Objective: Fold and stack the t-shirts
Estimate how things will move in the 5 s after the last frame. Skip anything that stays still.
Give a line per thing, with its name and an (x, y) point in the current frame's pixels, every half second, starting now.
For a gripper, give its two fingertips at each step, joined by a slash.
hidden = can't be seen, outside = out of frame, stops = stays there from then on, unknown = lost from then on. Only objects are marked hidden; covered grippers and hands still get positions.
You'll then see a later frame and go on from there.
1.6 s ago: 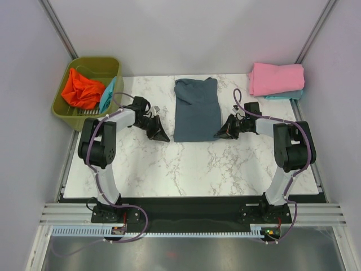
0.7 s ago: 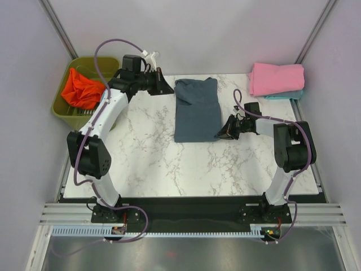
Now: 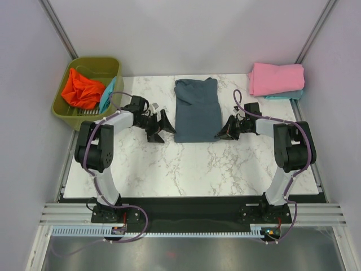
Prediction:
robot's left gripper: (165, 141)/(176, 133) (173, 144)/(183, 135) (181, 142)/(183, 140) (181, 131)/(181, 131) (179, 133)/(179, 133) (179, 120)/(179, 120) (177, 107)/(177, 107) (165, 94)/(178, 92) (174, 106)/(185, 103) (187, 105)/(197, 103) (191, 112)/(200, 110)
robot's right gripper: (216, 137)/(216, 137) (216, 137)/(216, 137) (218, 137)/(218, 137) (218, 135)/(218, 135) (218, 130)/(218, 130) (216, 105)/(216, 105) (212, 91)/(212, 91) (202, 81)/(208, 83) (214, 84)/(220, 87) (210, 89)/(214, 93) (201, 96)/(204, 100)

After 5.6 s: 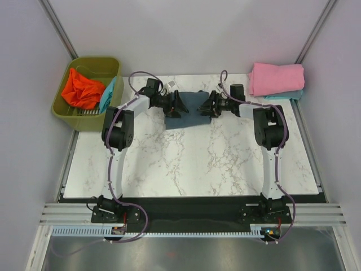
slate blue t-shirt: (188, 110) (184, 115) (184, 115) (184, 115) (184, 115) (184, 115) (184, 116) (184, 116) (185, 116) (207, 109) (233, 92)
robot's left gripper: (181, 117)/(188, 112) (179, 122)/(186, 117) (180, 123)/(187, 117) (181, 123)/(188, 118) (182, 124)/(189, 119) (184, 126)/(191, 121) (185, 127)/(192, 122) (185, 127)/(193, 123) (185, 124)/(194, 120) (177, 107)/(187, 106) (178, 112)/(189, 112)
robot's right gripper: (197, 111)/(202, 115) (194, 114)/(199, 118) (205, 115)/(211, 119) (202, 113)/(207, 117) (200, 113)/(205, 116) (198, 112)/(203, 116) (197, 111)/(201, 116) (198, 113)/(200, 116) (200, 115)/(200, 115) (221, 101)/(221, 101) (244, 82)/(244, 82)

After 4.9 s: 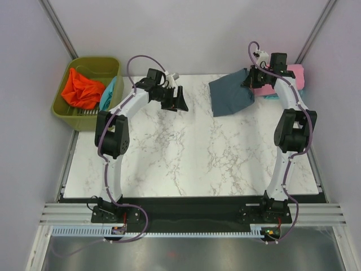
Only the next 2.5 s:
slate blue t-shirt: (231, 94) (248, 83) (264, 74) (274, 71) (278, 72) (276, 77)
robot's left gripper: (178, 111)/(188, 110) (182, 116)/(193, 117) (185, 120)/(196, 122) (189, 123)/(200, 126) (191, 124)/(202, 128) (188, 117)/(200, 122)
robot's right gripper: (242, 85)/(242, 85) (259, 71)/(259, 71) (280, 66)/(280, 66) (293, 64)/(293, 64) (290, 64)/(304, 65) (281, 47)/(303, 46)

